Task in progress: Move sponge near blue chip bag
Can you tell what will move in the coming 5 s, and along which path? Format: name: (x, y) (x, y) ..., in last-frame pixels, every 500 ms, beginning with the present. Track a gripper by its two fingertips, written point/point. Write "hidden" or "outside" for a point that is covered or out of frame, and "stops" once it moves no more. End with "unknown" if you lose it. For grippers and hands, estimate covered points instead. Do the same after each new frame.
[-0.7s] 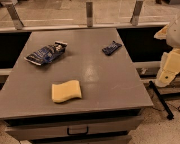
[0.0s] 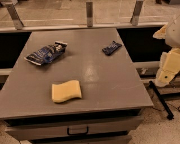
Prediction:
yellow sponge: (66, 91) (66, 91) (66, 91) (66, 91) (66, 91) (66, 91) (66, 91) (66, 91) (66, 91) (66, 92) (68, 85)
robot gripper: (159, 85)/(154, 36) (132, 94)/(123, 47) (105, 104)/(93, 58) (86, 115)/(78, 69) (80, 117)/(73, 72) (76, 113)/(70, 69) (75, 111)/(70, 70) (74, 109)/(70, 72) (73, 107)/(70, 74) (73, 102)/(70, 81) (75, 93)/(73, 76)

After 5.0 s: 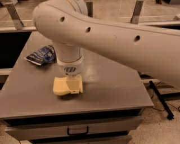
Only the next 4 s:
yellow sponge: (68, 85) (68, 69) (63, 62) (56, 61) (49, 59) (53, 57) (56, 55) (59, 57) (63, 59)
robot gripper: (75, 93)/(73, 76) (75, 76)/(73, 60) (71, 69)/(69, 54) (64, 68)/(62, 52) (57, 66)/(56, 51) (59, 64)/(59, 50) (62, 63)/(63, 49) (69, 60)/(72, 43) (77, 58)/(82, 38)

